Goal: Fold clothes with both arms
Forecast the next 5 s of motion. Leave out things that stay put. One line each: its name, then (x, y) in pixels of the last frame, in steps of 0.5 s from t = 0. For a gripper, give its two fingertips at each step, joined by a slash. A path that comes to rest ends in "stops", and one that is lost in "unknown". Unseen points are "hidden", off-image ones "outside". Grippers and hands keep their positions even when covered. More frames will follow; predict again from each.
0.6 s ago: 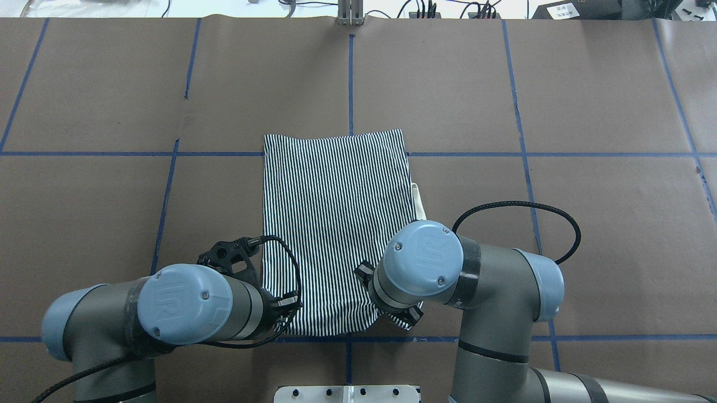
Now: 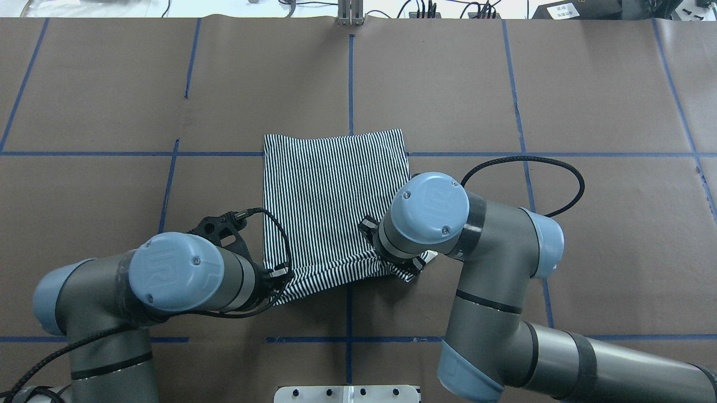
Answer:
black and white striped garment: (339, 214) (339, 205) (338, 195) (336, 175) (336, 175) stops
robot's left gripper: (272, 291)/(274, 290) (275, 263)/(276, 262) (275, 199)/(277, 197) (237, 117)/(252, 106) (220, 116)/(253, 93) (195, 111)/(231, 90) (185, 109)/(221, 88) (182, 107)/(219, 86) (180, 105)/(217, 84) (171, 100)/(209, 80) (67, 77)/(113, 69)
robot's right gripper: (381, 253)/(383, 255) (364, 223)/(366, 225) (359, 180)/(360, 181) (360, 106)/(372, 113) (351, 92)/(386, 110) (333, 117)/(372, 123) (338, 138)/(377, 134) (355, 136)/(392, 129) (386, 96)/(423, 88) (422, 70)/(462, 62) (523, 57)/(569, 46)

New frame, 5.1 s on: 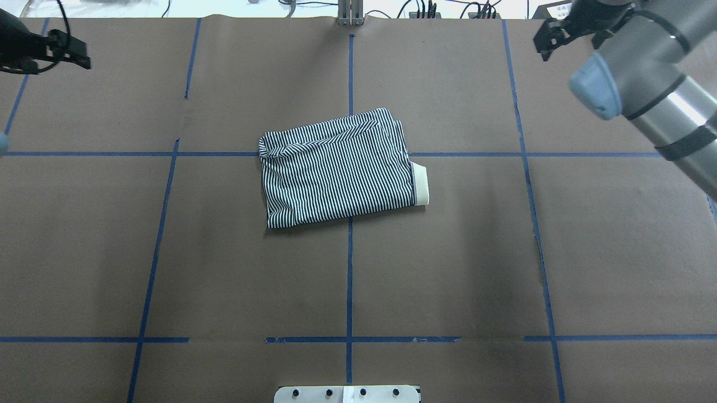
robot's left gripper: (37, 69)/(85, 65) outside outside outside outside outside outside outside stops
robot's right gripper: (549, 58)/(596, 47) (708, 91)/outside outside outside outside outside outside outside stops

